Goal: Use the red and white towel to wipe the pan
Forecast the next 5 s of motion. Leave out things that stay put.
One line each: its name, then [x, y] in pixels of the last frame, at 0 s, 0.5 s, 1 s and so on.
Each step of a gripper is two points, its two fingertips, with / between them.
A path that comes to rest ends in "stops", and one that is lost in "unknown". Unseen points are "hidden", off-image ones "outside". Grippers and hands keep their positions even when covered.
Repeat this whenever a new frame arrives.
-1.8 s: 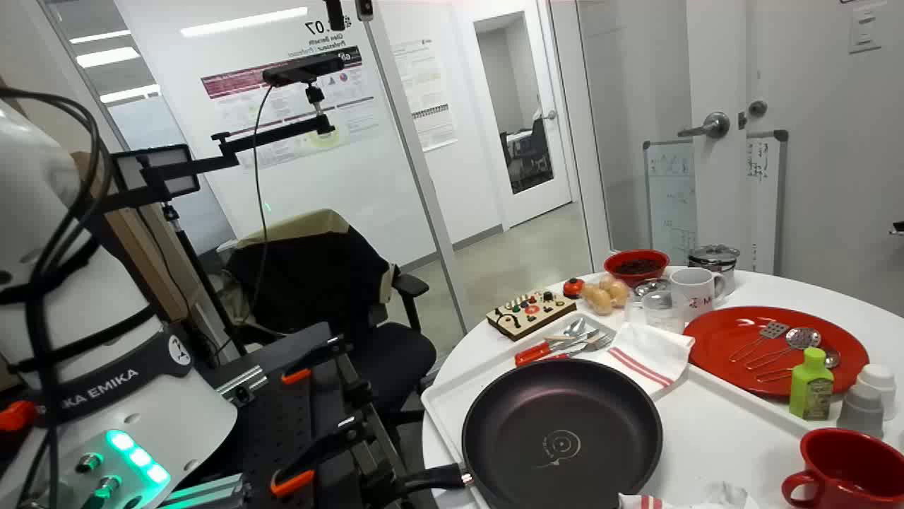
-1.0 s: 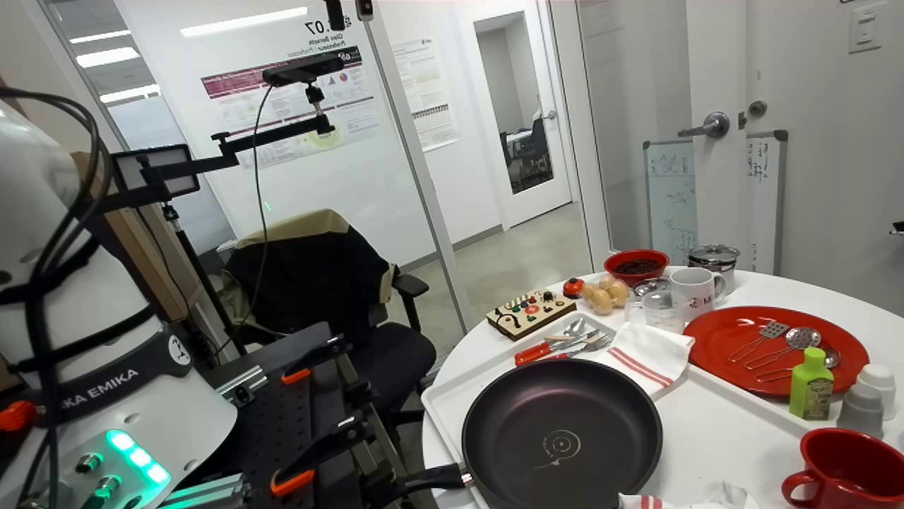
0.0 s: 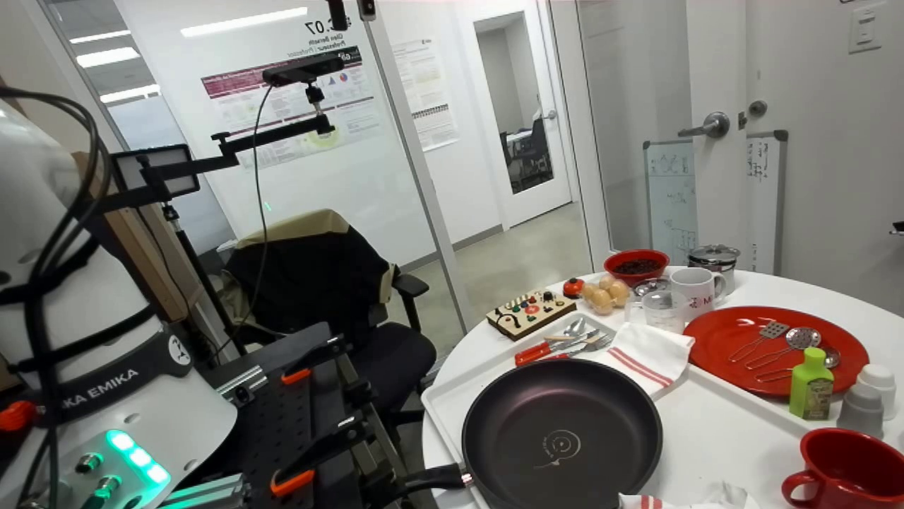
gripper: [370, 20]/[345, 31] [409, 33]/[382, 44] [468, 66]/[439, 74] [510, 114]/[480, 115] [555, 146]/[519, 147] [595, 159]/[555, 161] [617, 188]/[574, 187] [638, 224]/[594, 219] [643, 234]/[599, 229] [643, 234]/[599, 229] [636, 247]/[593, 241]

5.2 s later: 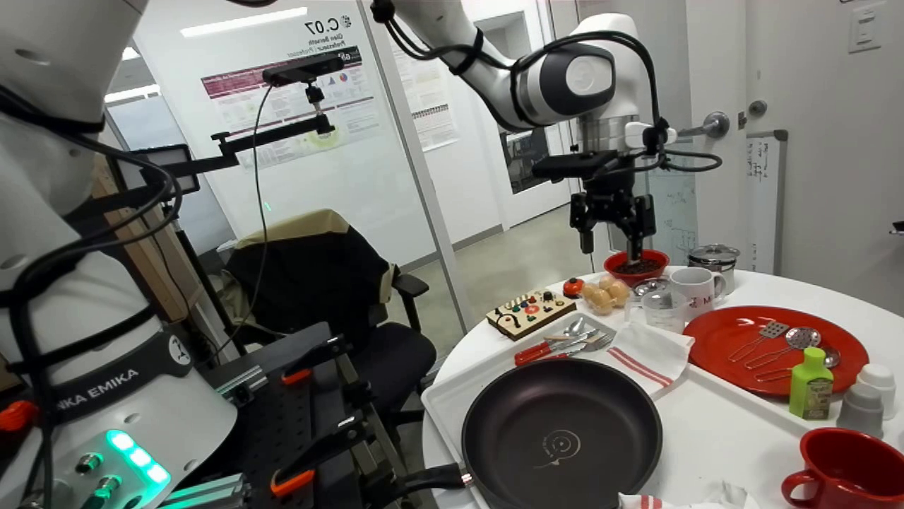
gripper: [633, 262]/[590, 254] [634, 299]/[592, 287] [646, 322]/[602, 309] [656, 328]/[610, 317] [661, 331]/[614, 321] [664, 351]/[618, 340] [672, 351]/[625, 341] [675, 344]/[628, 335] [672, 357]/[625, 346] [665, 361]/[629, 352] [652, 364]/[643, 362]

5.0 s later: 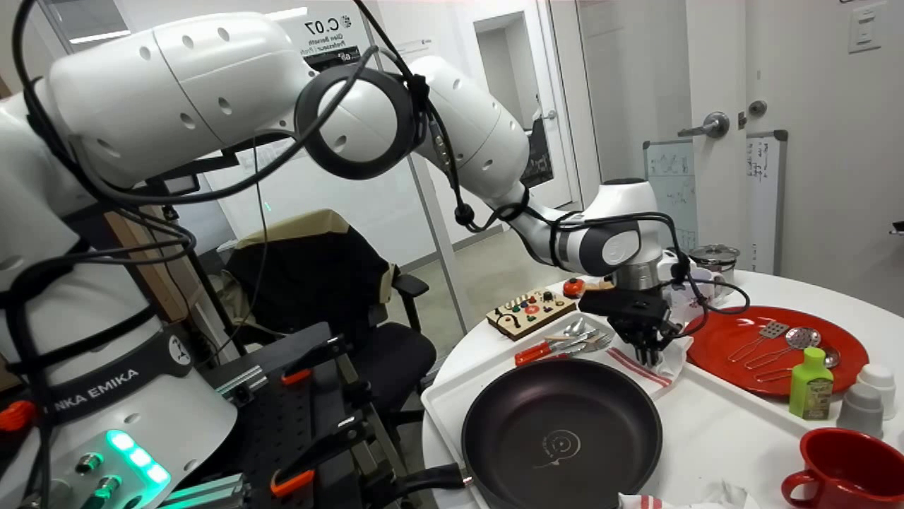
red and white towel: [647, 355] [649, 352] [651, 349] [652, 346] [652, 344] [657, 338] [659, 361] [639, 380] [594, 378] [540, 368] [519, 388]
gripper: [652, 364]/[643, 362] [650, 362]/[649, 362] [661, 346]/[660, 346] [663, 335]/[661, 335] [666, 316]/[664, 316] [658, 308]/[656, 308] [612, 317]/[610, 317] [572, 304]/[571, 304] [525, 290]/[523, 291] [498, 267]/[497, 268] [492, 270]/[490, 271]

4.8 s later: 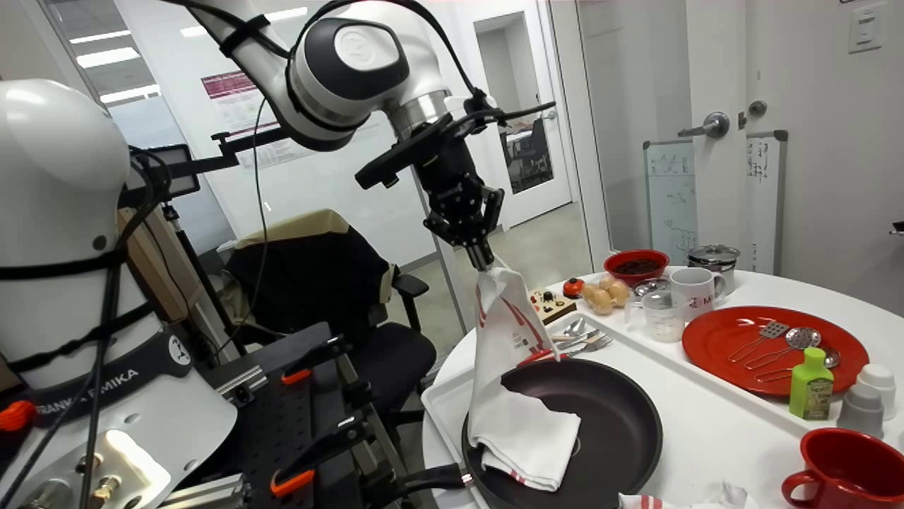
red and white towel: [517, 386] [524, 395] [545, 443] [546, 443] [547, 443] [548, 444] [549, 444] [550, 444] [554, 443] [565, 439] [567, 430]
gripper: [490, 267]/[489, 267] [495, 287]/[494, 287] [524, 327]/[507, 325] [566, 335]/[519, 332] [570, 357]/[519, 350] [585, 384]/[533, 375] [596, 403]/[543, 396] [598, 417]/[557, 412] [592, 426]/[582, 425] [610, 421]/[608, 421] [601, 386]/[599, 385]

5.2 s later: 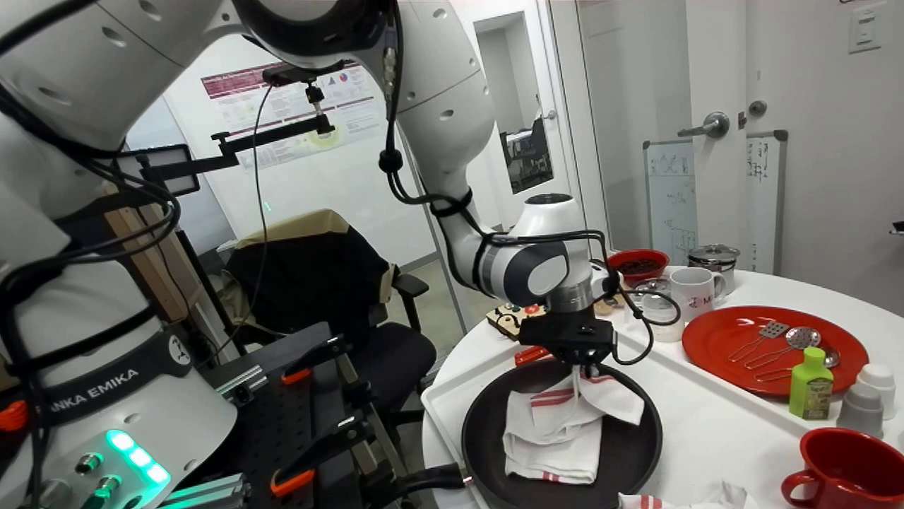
red and white towel: [565, 424] [549, 447] [554, 465] [572, 465] [582, 446] [566, 444] [567, 461] [586, 464] [589, 451] [580, 441] [566, 446]
gripper: [585, 378]/[583, 378] [549, 402]/[547, 402] [552, 443]/[550, 443] [614, 442]/[611, 442] [609, 386]/[607, 386] [554, 383]/[552, 383] [537, 431]/[535, 431] [608, 438]/[605, 438] [607, 394]/[605, 394] [554, 382]/[552, 383] [497, 400]/[495, 401]

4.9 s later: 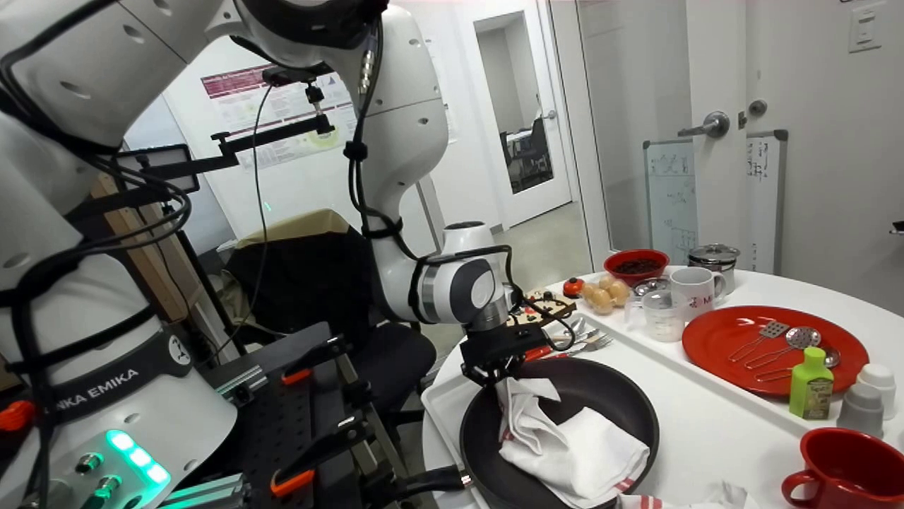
red and white towel: [566, 445] [561, 449] [576, 455] [583, 447] [586, 427] [597, 406] [600, 384] [600, 353] [614, 318] [650, 277] [677, 252]
gripper: [501, 396]/[500, 397] [489, 425]/[487, 426] [547, 439]/[545, 439] [569, 402]/[567, 402] [581, 354]/[579, 354] [599, 308]/[597, 308] [600, 269]/[598, 269] [607, 227]/[605, 228] [627, 183]/[624, 183] [688, 126]/[685, 127] [741, 112]/[738, 112]

